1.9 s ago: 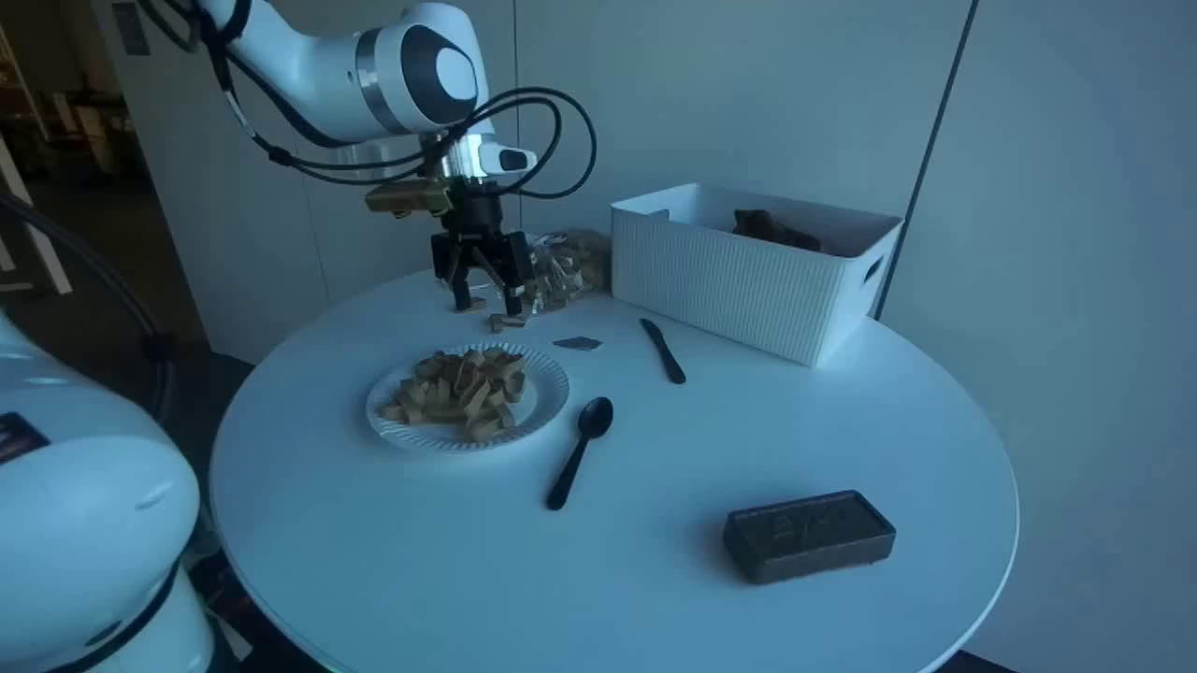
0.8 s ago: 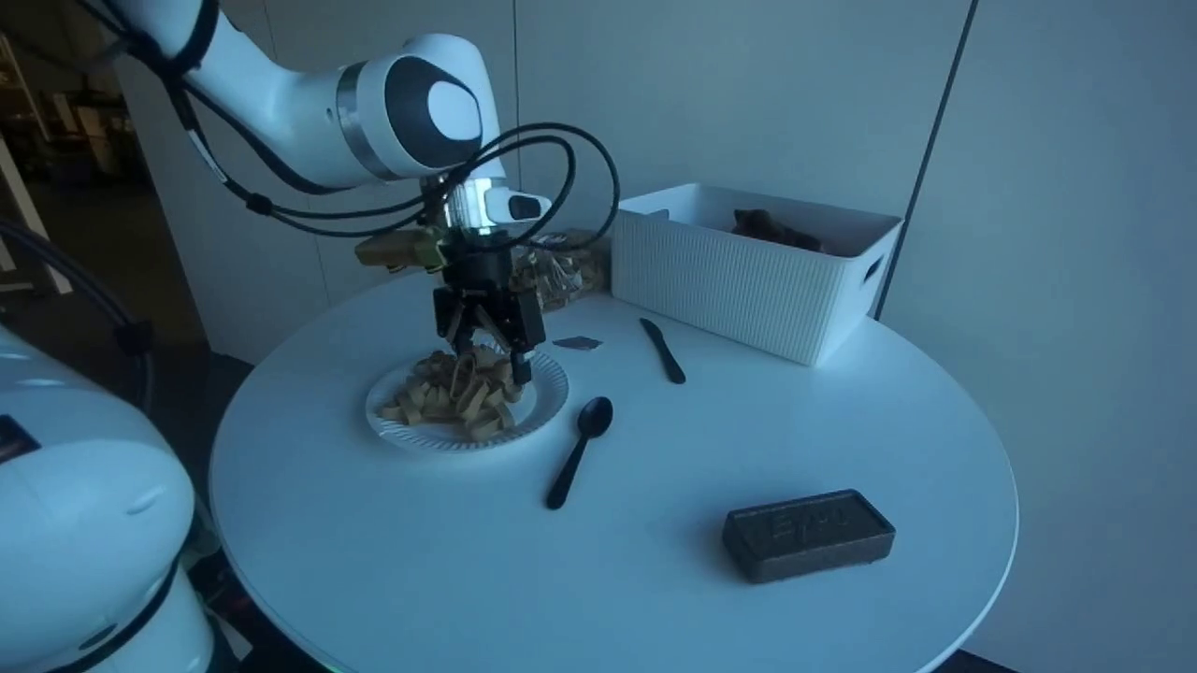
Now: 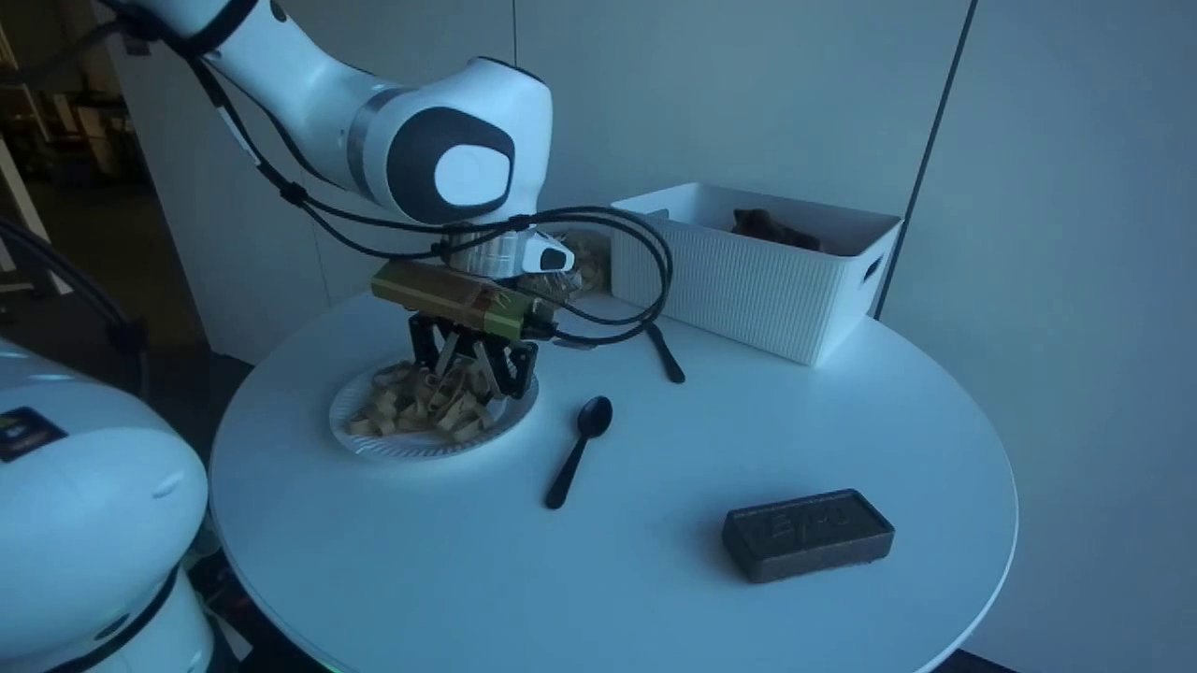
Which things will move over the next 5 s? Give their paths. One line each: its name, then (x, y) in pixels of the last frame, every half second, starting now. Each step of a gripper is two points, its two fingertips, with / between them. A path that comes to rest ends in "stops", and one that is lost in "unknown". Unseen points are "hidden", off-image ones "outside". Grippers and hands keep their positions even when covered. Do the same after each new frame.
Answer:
white paper plate: (434, 406) (464, 390) stops
large clump of tan rubber bands: (456, 393) (490, 377) (501, 342) (461, 320) (452, 300) (475, 287) (477, 290) (485, 285) (518, 286) (511, 298) (507, 308)
clump of tan rubber bands: (406, 396) (432, 381) stops
clump of tan rubber bands: (426, 380) (456, 364) stops
clump of tan rubber bands: (400, 423) (435, 407) stops
gripper: (485, 414)/(446, 402) (496, 382)/(490, 381) (517, 333)/(512, 333) (457, 318)/(451, 318) (439, 289)/(435, 291) (486, 275)/(482, 277) (480, 284)/(476, 286) (496, 272)/(492, 274) (537, 272)/(530, 276) (539, 277)/(511, 294) (526, 261)/(481, 282)

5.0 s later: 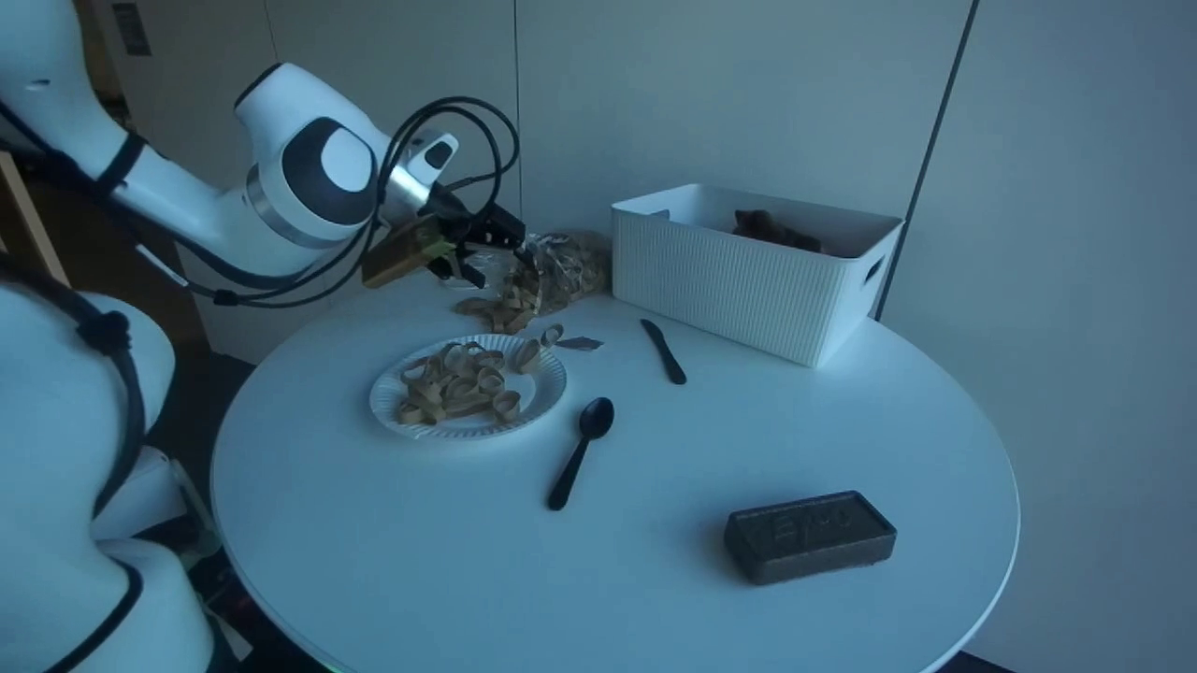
clump of tan rubber bands: (434, 380) (434, 380) (434, 380) (434, 380) (435, 380) (436, 381) (449, 373) (449, 375) (449, 359) (449, 317) (434, 293)
gripper: (526, 261)/(481, 282) (522, 288)/(464, 300) (521, 314)/(455, 318) (522, 317)/(456, 323) (493, 346)/(421, 348) (493, 398)/(423, 402) (489, 398)/(445, 402) (472, 397)/(468, 397) (477, 375)/(471, 376) (466, 328)/(461, 329) (442, 301)/(437, 304)

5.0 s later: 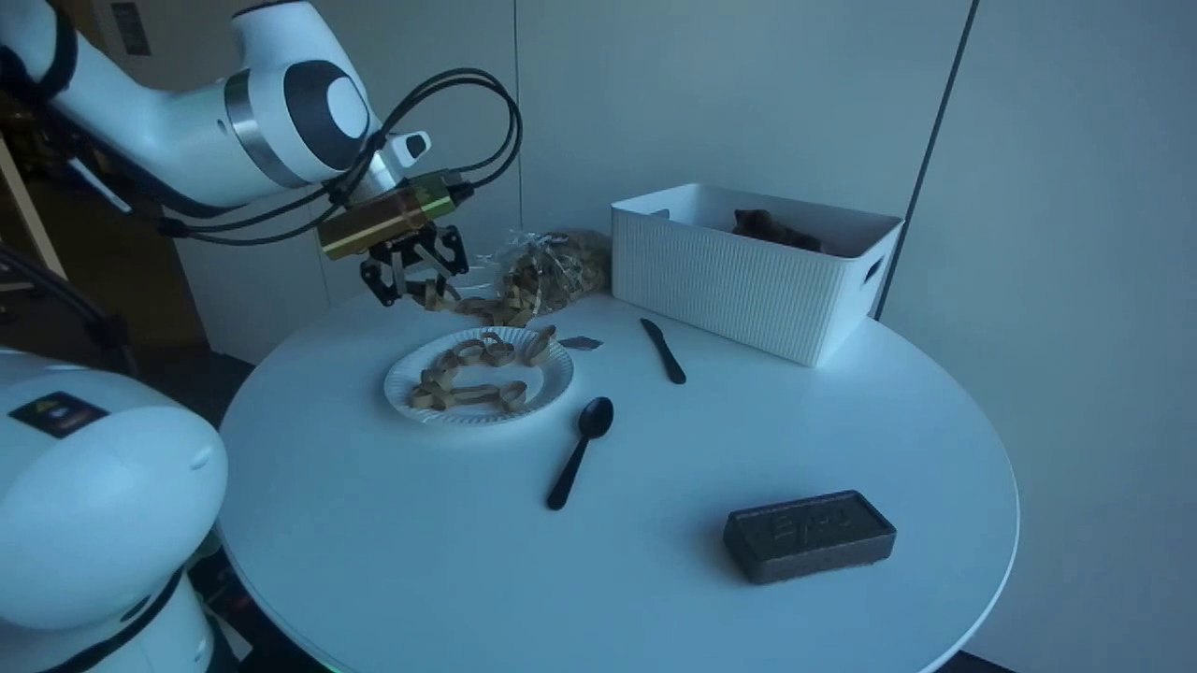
clump of tan rubber bands: (434, 293) (465, 293) (463, 276) (463, 251) (479, 299) stops
gripper: (442, 301)/(437, 304) (476, 297)/(471, 299) (474, 287)/(470, 290) (478, 251)/(474, 254) (505, 248)/(483, 266) (517, 288)/(472, 315) (511, 287)/(461, 312) (509, 282)/(460, 308) (490, 288)/(437, 309) (505, 263)/(450, 286) (500, 273)/(436, 294)

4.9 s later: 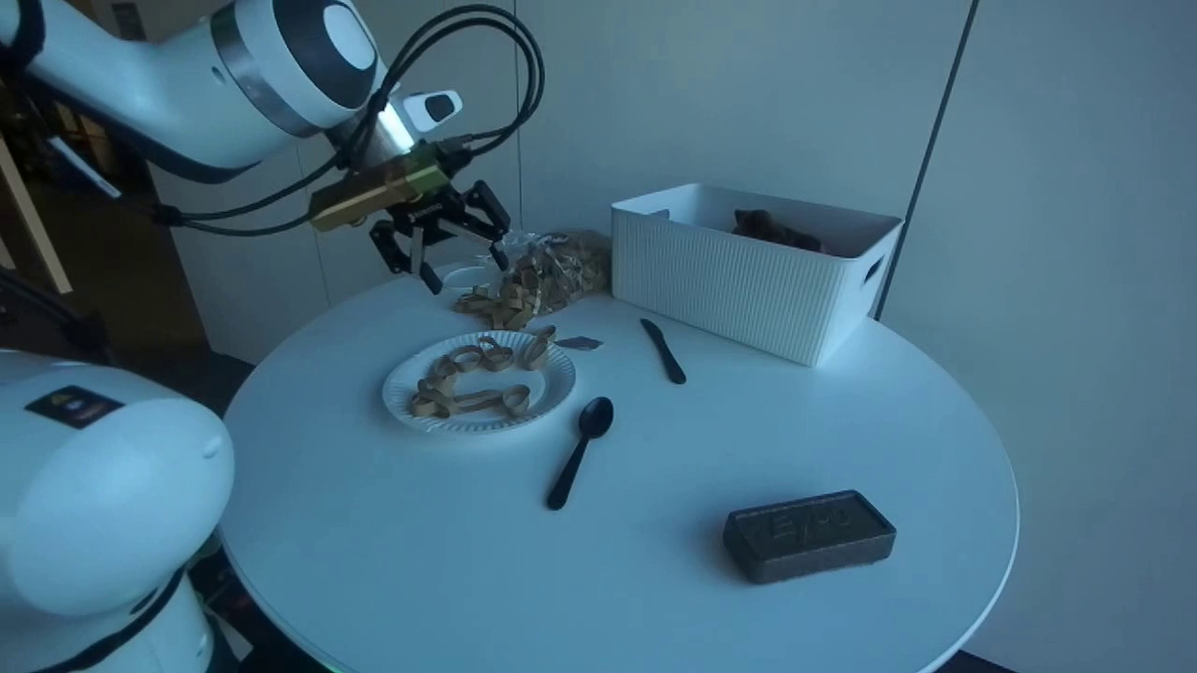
white paper plate: (479, 381) (480, 381) (481, 380) (483, 379) (488, 374) (494, 368) stops
clump of tan rubber bands: (477, 357) (478, 356) (479, 356) (481, 354) (484, 343) (486, 332) (483, 315) (467, 288) (462, 278) (482, 278) (490, 289)
gripper: (503, 265)/(442, 288) (508, 301)/(441, 319) (509, 335)/(443, 357) (507, 350)/(443, 371) (503, 350)/(458, 365) (484, 345)/(473, 349) (487, 310)/(482, 312) (462, 280)/(459, 283) (466, 267)/(463, 270) (482, 267)/(479, 270) (499, 256)/(486, 269)

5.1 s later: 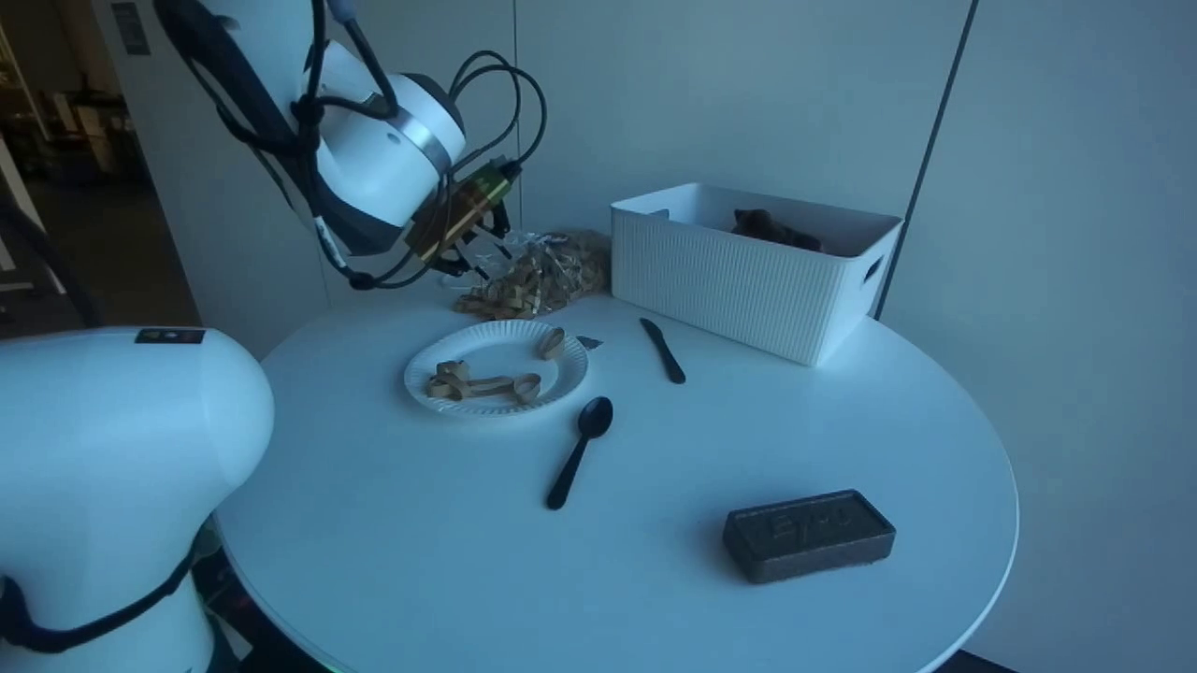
clump of tan rubber bands: (462, 383) (462, 383) (462, 383) (462, 383) (462, 383) (462, 383) (460, 385) (464, 383) (473, 365) (478, 321) (452, 288)
gripper: (504, 254)/(484, 273) (515, 247)/(468, 282) (529, 278)/(474, 310) (522, 317)/(460, 341) (514, 348)/(445, 357) (510, 368)/(440, 373) (509, 389)/(440, 389) (491, 390)/(456, 390) (479, 382)/(471, 382) (490, 310)/(482, 312) (449, 283)/(441, 286)

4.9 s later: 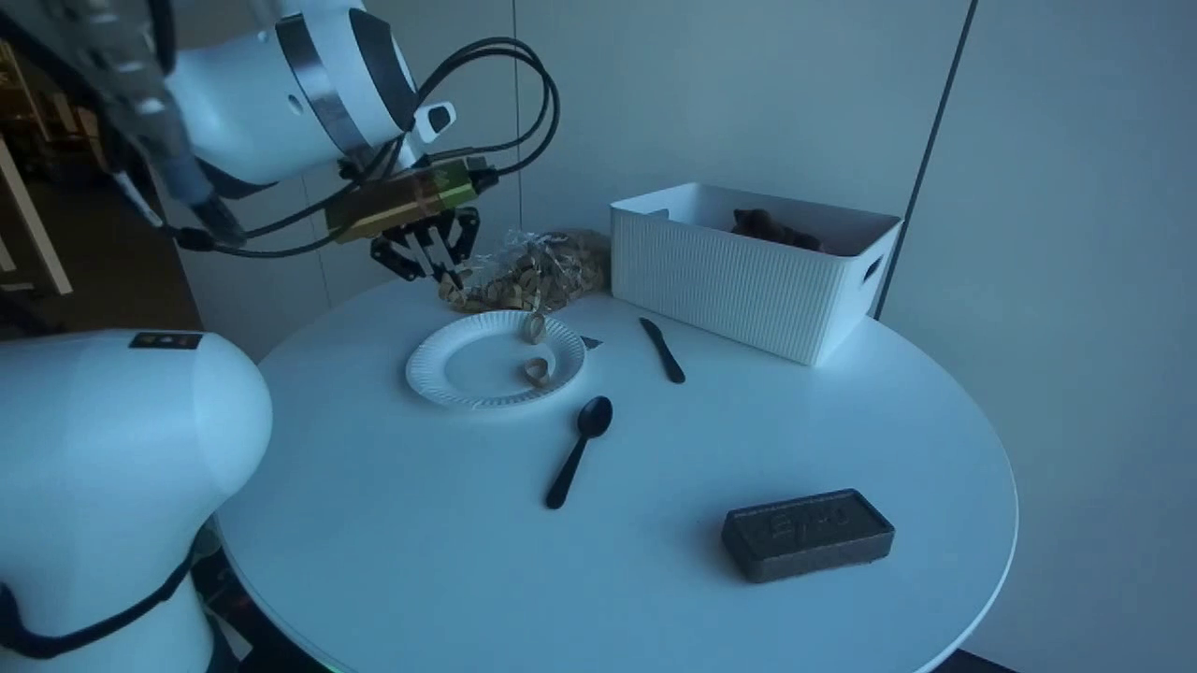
clump of tan rubber bands: (453, 290) (449, 284) (462, 273) (475, 264) (479, 290) stops
gripper: (459, 284)/(452, 287) (448, 278)/(442, 282) (479, 271)/(474, 276) (490, 258)/(485, 265) (508, 243)/(484, 275) (508, 238)/(464, 279) (527, 267)/(472, 296) (522, 287)/(463, 303) (535, 306)/(476, 315) (542, 314)/(486, 313) (560, 326)/(504, 321)

